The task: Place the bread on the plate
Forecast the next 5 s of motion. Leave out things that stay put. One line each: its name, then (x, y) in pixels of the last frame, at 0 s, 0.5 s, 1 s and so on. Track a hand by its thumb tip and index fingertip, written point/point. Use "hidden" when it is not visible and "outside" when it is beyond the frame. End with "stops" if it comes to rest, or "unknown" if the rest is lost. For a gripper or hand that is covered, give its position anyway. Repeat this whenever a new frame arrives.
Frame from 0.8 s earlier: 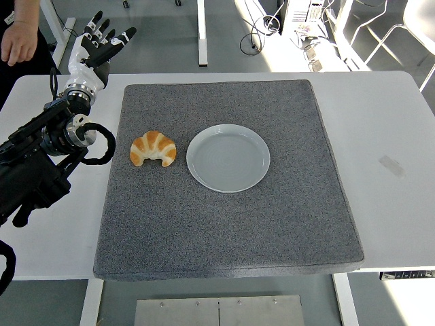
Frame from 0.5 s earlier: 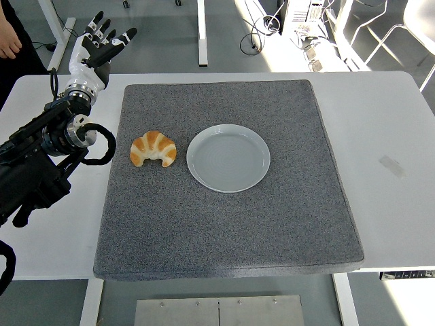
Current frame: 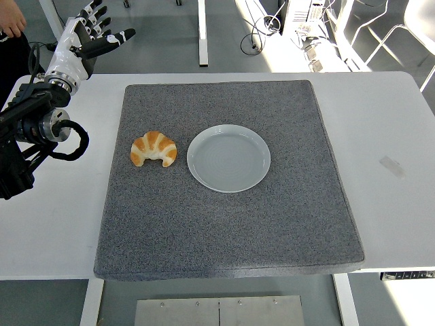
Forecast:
croissant bread: (154, 148) (154, 148) (154, 148) (154, 148) (154, 148) (154, 148) (154, 148) (154, 148) (154, 148) (153, 142) (157, 114)
white and black robot hand: (134, 31)/(101, 1) (154, 58)/(134, 8) (162, 100)/(162, 42) (154, 135)/(166, 82) (146, 151)/(163, 102) (143, 159)/(163, 115) (148, 158)/(167, 118) (153, 159)/(172, 125) (156, 160)/(173, 134) (156, 151)/(171, 133) (160, 122)/(175, 103)
human hand: (3, 31)/(11, 37) (0, 43)/(2, 48) (0, 41)/(1, 45) outside outside (0, 32)/(4, 36) (0, 30)/(2, 35) (0, 31)/(2, 36) outside (0, 33)/(2, 38) (0, 32)/(2, 38)

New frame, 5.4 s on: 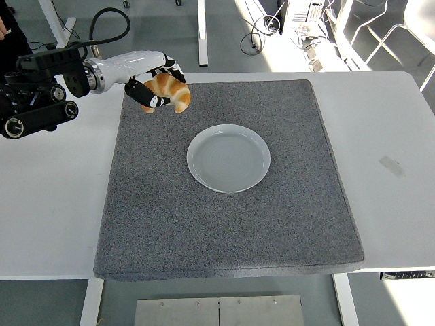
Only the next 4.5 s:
croissant bread: (166, 92) (210, 117) (220, 140) (220, 151) stops
white and black robot hand: (169, 101)/(184, 82) (213, 125)/(230, 109) (224, 148)/(241, 133) (222, 160)/(241, 143) (229, 151)/(251, 115) (223, 93)/(227, 40) (176, 40)/(151, 1) (138, 25)/(103, 1) (122, 22)/(86, 2) (115, 24)/(82, 9)

